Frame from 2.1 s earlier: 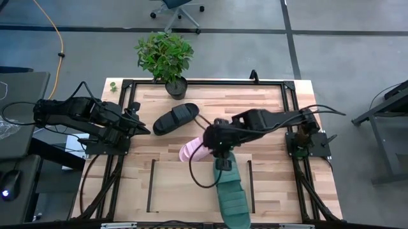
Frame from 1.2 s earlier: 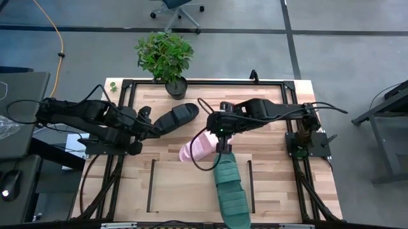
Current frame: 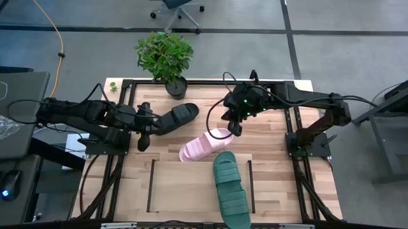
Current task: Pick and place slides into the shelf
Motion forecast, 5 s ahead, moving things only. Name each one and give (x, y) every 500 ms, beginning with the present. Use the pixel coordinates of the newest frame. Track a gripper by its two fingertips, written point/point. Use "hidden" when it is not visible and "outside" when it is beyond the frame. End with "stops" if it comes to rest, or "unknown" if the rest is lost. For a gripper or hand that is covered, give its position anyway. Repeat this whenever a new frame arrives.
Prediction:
robot's left gripper: (166, 129)/(166, 129) (168, 121)/(168, 121) (178, 120)/(178, 120) (176, 121)/(176, 121) (173, 111)/(173, 111) (173, 113)/(174, 113) (175, 114)/(179, 114) (175, 115)/(179, 114) (175, 112)/(180, 111) (178, 112)/(180, 112) (179, 112)/(179, 112)
robot's right gripper: (222, 118)/(222, 118) (223, 111)/(223, 111) (227, 107)/(227, 107) (237, 105)/(237, 105) (244, 101)/(244, 101) stops

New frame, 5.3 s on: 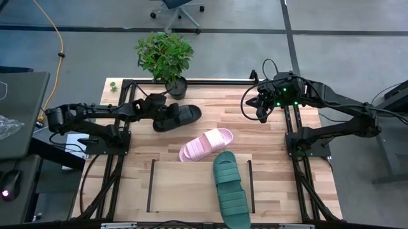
black slide sandal: (177, 118) (176, 115) (178, 116) (181, 115) (181, 114) (176, 111) (168, 109) (160, 110) (161, 118) (161, 133) (165, 142)
robot's left gripper: (180, 113)/(180, 113) (179, 112)/(180, 112) (181, 115)/(181, 115) (184, 112)/(184, 112) (184, 113)/(184, 113) (179, 109)/(179, 109) (168, 110)/(168, 110) (157, 110)/(157, 110) (157, 120)/(157, 120) (157, 136)/(157, 136) (161, 141)/(161, 141)

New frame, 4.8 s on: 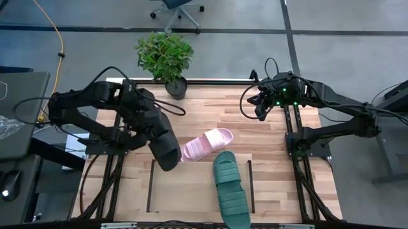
black slide sandal: (161, 139) (171, 146) (179, 153) (184, 160) (189, 167) (192, 172) (195, 177) (198, 181) (198, 186) (199, 191) (200, 193)
robot's left gripper: (158, 141)/(158, 141) (164, 147)/(164, 147) (174, 155)/(174, 155) (182, 164)/(182, 164) (185, 169)/(185, 169) (187, 174)/(187, 174) (192, 177)/(192, 177) (195, 180)/(195, 180) (195, 188)/(195, 188) (195, 191)/(195, 191) (197, 195)/(197, 195)
robot's right gripper: (247, 100)/(247, 100) (247, 101)/(247, 101) (249, 103)/(249, 103) (249, 106)/(249, 106) (249, 107)/(249, 107) (249, 108)/(249, 108) (250, 108)/(250, 108) stops

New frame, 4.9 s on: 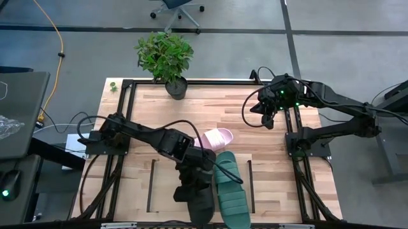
robot's left gripper: (197, 195)/(197, 195) (197, 195)/(197, 195) (196, 197)/(196, 197) (197, 197)/(197, 197) (197, 196)/(197, 197) (198, 194)/(197, 196) (199, 191)/(198, 194) (195, 185)/(194, 186) (190, 159)/(190, 161) (178, 126)/(178, 128) (165, 100)/(165, 102)

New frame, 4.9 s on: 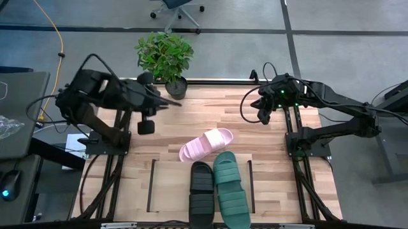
robot's left gripper: (167, 105)/(167, 107) (156, 85)/(157, 87) (163, 98)/(163, 99) (170, 109)/(170, 110) (172, 105)/(172, 106) (168, 102)/(168, 103) (167, 101)/(168, 102) (170, 107)/(170, 108) (180, 110)/(180, 111) stops

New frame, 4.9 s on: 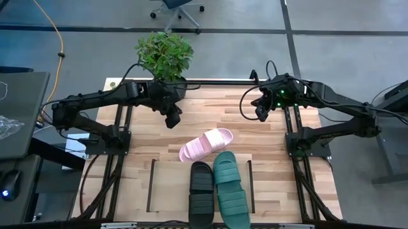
robot's left gripper: (181, 111)/(182, 112) (183, 111)/(183, 112) (190, 121)/(191, 122) (192, 127)/(192, 127) (200, 134)/(200, 134) (199, 132)/(200, 132) (204, 135)/(204, 135) (206, 137)/(208, 137) (203, 138)/(207, 137) (209, 139)/(213, 139) (210, 138)/(212, 137)

